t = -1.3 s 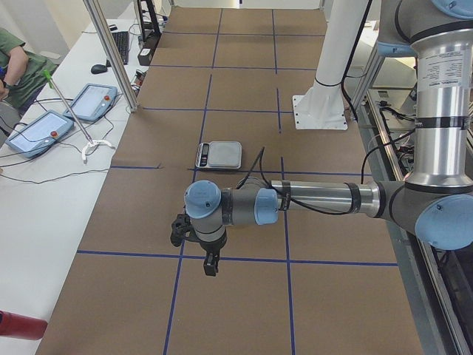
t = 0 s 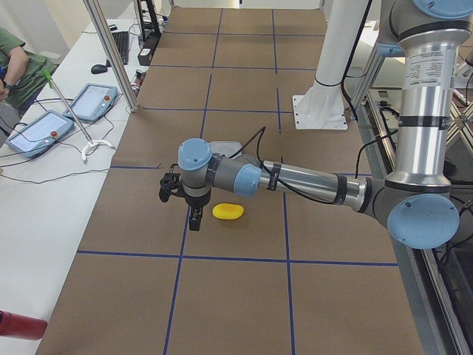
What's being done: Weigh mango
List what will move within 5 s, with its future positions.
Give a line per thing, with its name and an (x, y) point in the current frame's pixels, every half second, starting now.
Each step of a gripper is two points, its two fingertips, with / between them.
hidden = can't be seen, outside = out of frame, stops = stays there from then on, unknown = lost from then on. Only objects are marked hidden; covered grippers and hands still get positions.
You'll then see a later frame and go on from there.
yellow mango: (228, 212) (228, 212) (228, 212) (228, 212) (227, 206) (221, 186) (215, 165) (212, 150) (213, 144) (215, 146) (217, 149)
black robot gripper: (194, 230)/(197, 221) (207, 224)/(208, 216) (219, 218)/(220, 210) (222, 221)/(224, 212) (223, 217)/(225, 207) (218, 195)/(219, 187) (213, 174)/(214, 166) (210, 158)/(211, 150) (209, 151)/(211, 143) (208, 149)/(209, 142) (206, 148)/(207, 142)

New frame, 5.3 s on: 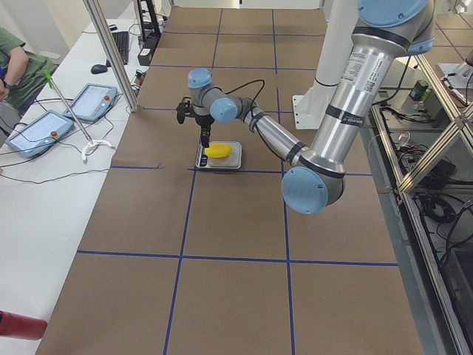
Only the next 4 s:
black robot gripper: (205, 147)/(206, 141) (190, 185)/(192, 177) (181, 218)/(184, 209) (188, 239)/(190, 231) (194, 260)/(196, 252) (197, 272)/(200, 264) stops

